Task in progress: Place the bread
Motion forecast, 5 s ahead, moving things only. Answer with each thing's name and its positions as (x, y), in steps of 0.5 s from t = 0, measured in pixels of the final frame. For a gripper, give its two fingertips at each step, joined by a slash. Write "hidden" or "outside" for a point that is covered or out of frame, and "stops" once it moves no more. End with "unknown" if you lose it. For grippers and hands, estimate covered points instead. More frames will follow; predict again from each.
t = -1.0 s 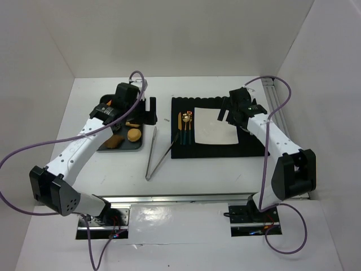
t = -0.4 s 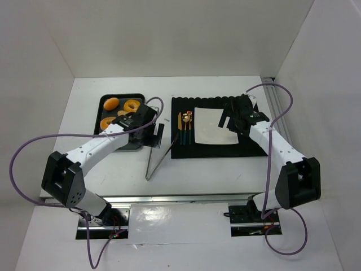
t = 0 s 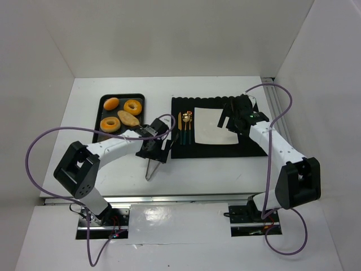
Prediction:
metal tongs: (158, 153) (158, 153) (154, 151) (138, 119) (112, 112) (92, 124) (90, 128) (93, 128) (117, 117) (182, 116) (201, 127)
ring-shaped bagel bread: (110, 124) (110, 124) (110, 124) (110, 124) (110, 124) (110, 124) (110, 124) (109, 122) (134, 107) (203, 110) (221, 128)
robot's left gripper: (146, 157)/(162, 161) (147, 160)/(163, 162) (152, 156)/(155, 156) (136, 117)/(140, 116) (112, 120)/(119, 118) (92, 133)/(101, 127) (94, 138)/(102, 130) (99, 136)/(102, 132) (105, 112)/(109, 109) (188, 121)/(192, 121) (196, 130)/(204, 130)
robot's right gripper: (222, 125)/(240, 131) (220, 126)/(238, 131) (219, 125)/(237, 131) (218, 125)/(236, 131) (217, 119)/(235, 125) (216, 120)/(234, 125) (214, 119)/(232, 125) (214, 122)/(232, 127) (217, 118)/(235, 123) (238, 102)/(259, 111) (242, 108)/(262, 117)

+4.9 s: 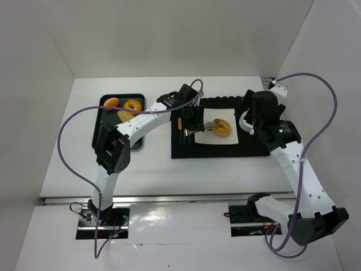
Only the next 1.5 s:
metal tongs: (202, 128) (198, 122) (162, 116) (154, 133)
robot's left gripper: (196, 130)/(203, 130) (190, 124)/(199, 124) (154, 118)/(162, 119) (147, 139)/(159, 139)
robot's right gripper: (241, 108)/(262, 117) (240, 108)/(261, 117) (237, 109)/(257, 118) (231, 112)/(251, 120)

